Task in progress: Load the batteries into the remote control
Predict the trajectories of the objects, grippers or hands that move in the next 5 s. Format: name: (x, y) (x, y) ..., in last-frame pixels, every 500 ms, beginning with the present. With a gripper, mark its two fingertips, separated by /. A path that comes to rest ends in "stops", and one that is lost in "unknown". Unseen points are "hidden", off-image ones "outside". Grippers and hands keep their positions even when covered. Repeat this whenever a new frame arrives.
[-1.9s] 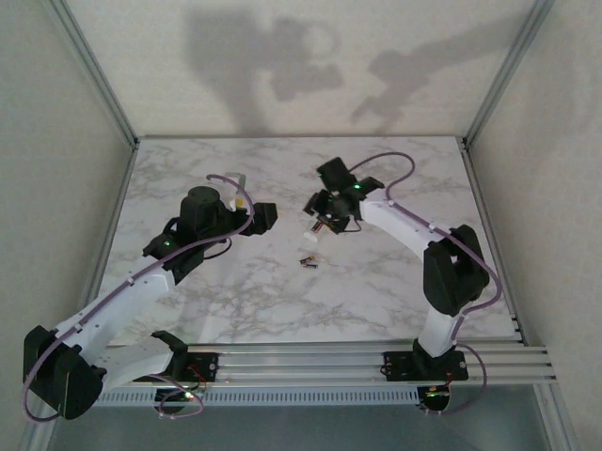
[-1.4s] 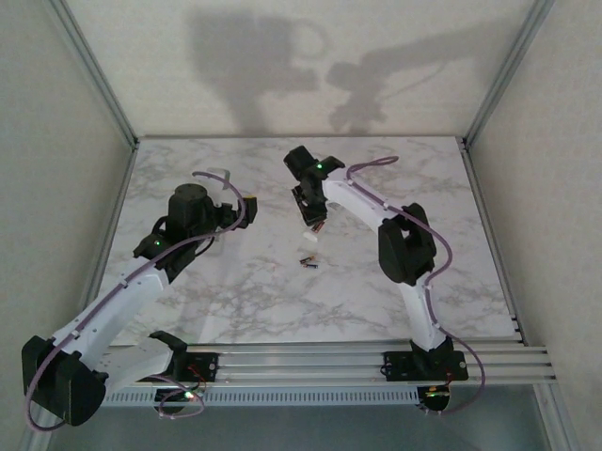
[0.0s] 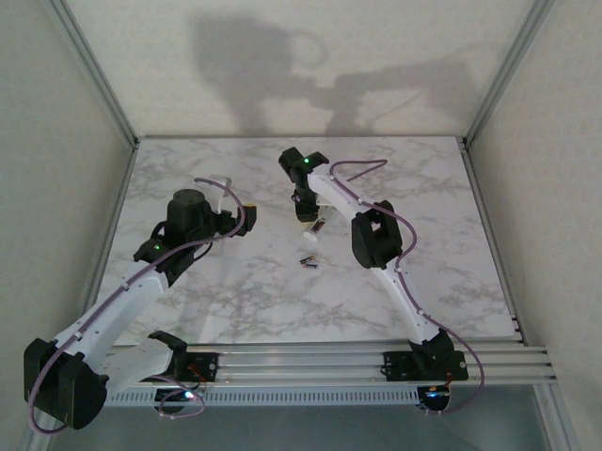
narrow white battery cover: hidden hidden (318, 206) (318, 206) (318, 206) (318, 206) (318, 206) (320, 205) (324, 204) (320, 213) (316, 222)
robot's right gripper: (307, 205)/(308, 217) (313, 207)/(314, 211) (338, 195)/(343, 200) (318, 178)/(329, 184) (314, 193)/(326, 199) (314, 195)/(329, 201) (313, 194)/(327, 200) (318, 196)/(327, 200) (322, 196)/(327, 198) (335, 196)/(341, 200) (315, 215)/(320, 219)

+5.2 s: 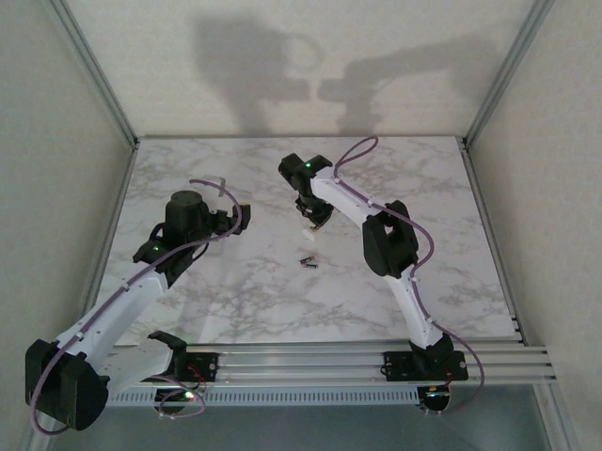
robot's left gripper: (208, 198)/(243, 204) (208, 198)/(242, 204) (207, 197)/(241, 203) (207, 198)/(241, 204) (208, 199)/(242, 204) (260, 218)/(281, 211) (272, 223)/(286, 216) (288, 232)/(299, 226) (305, 192)/(326, 194) (312, 209)/(334, 220) (316, 214)/(335, 225)
robot's right gripper: (316, 215)/(321, 220) (317, 221)/(322, 225) (316, 221)/(322, 226) (314, 221)/(322, 227) (310, 211)/(322, 221) (323, 207)/(333, 208) (322, 214)/(325, 214) (320, 214)/(324, 214) (353, 191)/(368, 197) (358, 205)/(375, 212) (361, 211)/(379, 218)

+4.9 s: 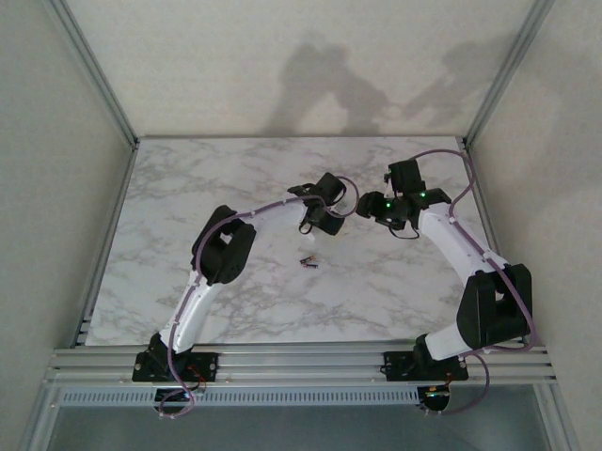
long white remote control: (326, 216) (326, 216) (326, 216) (326, 216) (326, 216) (326, 216) (326, 216) (326, 216) (328, 214) (339, 176) (348, 153)
narrow white battery cover: (317, 225) (317, 225) (317, 225) (317, 225) (317, 225) (317, 225) (317, 225) (317, 225) (320, 224) (334, 193) (344, 170)
robot's left gripper: (316, 214)/(335, 225) (314, 206)/(338, 218) (327, 199)/(327, 200) (323, 217)/(323, 217) (321, 216)/(325, 217) (321, 200)/(332, 204) (326, 199)/(345, 207) (325, 208)/(343, 217) (331, 211)/(340, 216) (340, 173)/(352, 174) (345, 143)/(357, 140)
robot's right gripper: (361, 210)/(379, 218) (362, 207)/(381, 215) (361, 207)/(380, 215) (361, 207)/(380, 215) (361, 207)/(380, 216) (362, 208)/(380, 216) (376, 213)/(399, 226) (377, 214)/(400, 228) (379, 214)/(401, 228) (365, 201)/(385, 213) (340, 183)/(358, 188)

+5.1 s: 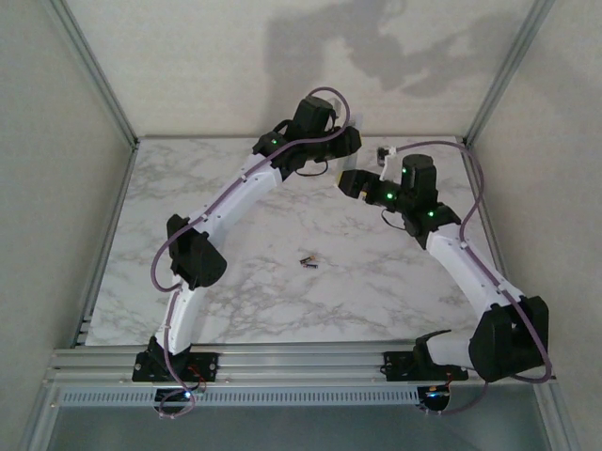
long white remote control: (349, 150) (349, 149) (361, 154) (361, 205) (353, 209) (348, 211) stops
white remote with display: (215, 236) (215, 236) (215, 236) (215, 236) (215, 236) (215, 236) (215, 236) (215, 236) (215, 236) (253, 195) (297, 148)
robot's left gripper: (345, 143)/(357, 140) (345, 142)/(357, 139) (321, 134)/(354, 129) (229, 158)/(266, 149) (227, 177)/(262, 168) (224, 177)/(259, 167) (215, 190)/(247, 181) (209, 227)/(239, 222) (205, 231)/(229, 228) (237, 211)/(249, 207) (307, 131)/(308, 128)
robot's right gripper: (338, 178)/(354, 182) (339, 171)/(345, 174) (354, 174)/(359, 175) (368, 221)/(374, 219) (359, 223)/(366, 220) (344, 233)/(359, 226) (363, 199)/(391, 205) (358, 212)/(382, 220) (357, 212)/(381, 221) (350, 202)/(372, 212) (300, 152)/(310, 156)

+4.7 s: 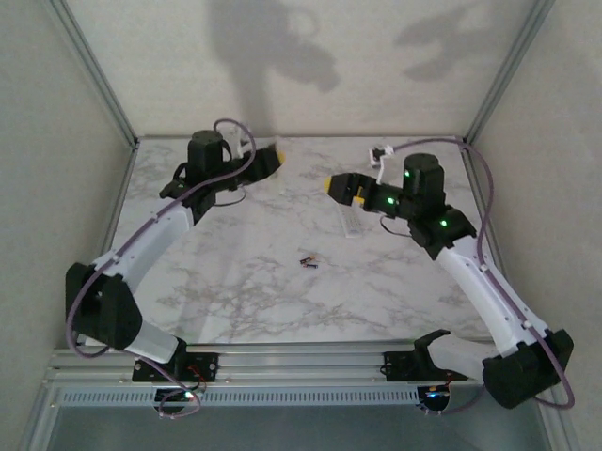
white remote with display: (277, 167) (310, 135) (320, 147) (317, 175) (317, 175) (314, 176) (311, 177) (291, 202) (267, 232) (248, 257) (249, 264)
wide white battery cover: hidden hidden hidden hidden (328, 191) (327, 192) (326, 192) (338, 217) (354, 247) (367, 271) (368, 271)
robot's left gripper: (272, 163)/(281, 158) (313, 131)/(313, 126) (300, 138)/(314, 127) (314, 163)/(316, 160) (309, 154)/(312, 152) (308, 148)/(310, 146) (298, 154)/(299, 151) (254, 148)/(256, 145) (254, 220)/(257, 217) (236, 246)/(239, 243) (219, 268)/(230, 246)
robot's right gripper: (326, 184)/(344, 189) (299, 148)/(304, 151) (308, 163)/(321, 160) (312, 195)/(326, 186) (346, 166)/(370, 178) (329, 170)/(335, 188) (327, 179)/(328, 183) (350, 209)/(351, 212) (356, 258)/(359, 260) (365, 253)/(380, 264) (363, 231)/(379, 242)

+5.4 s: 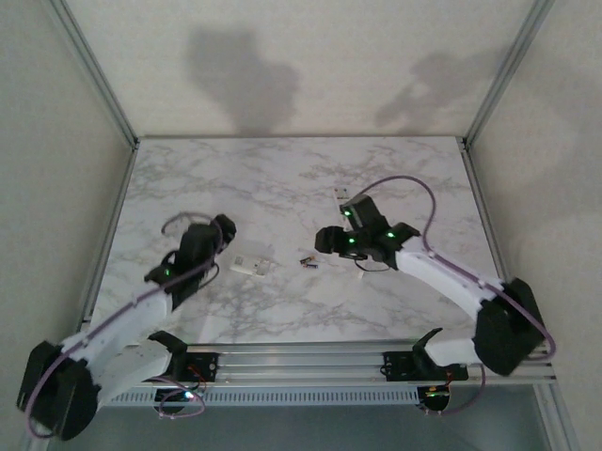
black and copper battery: (310, 266) (310, 266) hidden (310, 266) (310, 267) (310, 268) (309, 269) (308, 270) (307, 271) (309, 272) (261, 269)
robot's left gripper: (201, 242)/(222, 221) (217, 246)/(244, 242) (225, 252)/(243, 247) (226, 252)/(242, 247) (226, 255)/(245, 248) (216, 245)/(243, 236) (204, 218)/(236, 214) (195, 218)/(230, 215) (193, 218)/(228, 215) (194, 219)/(229, 216) (201, 249)/(230, 235)
robot's right gripper: (320, 243)/(339, 247) (303, 263)/(320, 262) (302, 258)/(317, 258) (301, 256)/(313, 259) (301, 259)/(310, 261) (305, 251)/(317, 252) (312, 245)/(323, 250) (310, 262)/(318, 270) (309, 265)/(314, 272) (313, 266)/(314, 267) (263, 258)/(263, 258)

